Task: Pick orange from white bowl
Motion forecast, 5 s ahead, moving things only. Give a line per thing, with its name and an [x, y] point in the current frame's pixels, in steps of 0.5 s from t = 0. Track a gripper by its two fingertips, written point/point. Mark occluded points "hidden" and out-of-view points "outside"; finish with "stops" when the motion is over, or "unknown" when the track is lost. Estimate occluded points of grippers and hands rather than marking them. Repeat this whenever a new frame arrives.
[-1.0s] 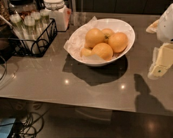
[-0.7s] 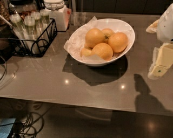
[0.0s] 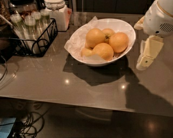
robot gripper: [141, 68]/[135, 27] [133, 63]/[129, 25] [122, 58]/[118, 23] [108, 52]/[104, 21] [103, 50]/[99, 19] [100, 49]/[98, 19] [94, 48]/[95, 20] [93, 48]/[95, 21] [89, 49]/[94, 23] stops

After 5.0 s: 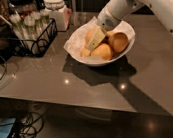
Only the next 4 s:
orange: [95, 38] [95, 38] [95, 38] [95, 37] [95, 36] [95, 36] [96, 33] [101, 29] [110, 29]
robot gripper: [89, 49]/[94, 24] [89, 49]/[93, 25] [88, 48]/[93, 26] [88, 47]/[92, 27] [88, 45]/[92, 29] [88, 45]/[92, 29] [90, 42]/[93, 25] [95, 40]/[97, 21] [105, 41]/[106, 20]

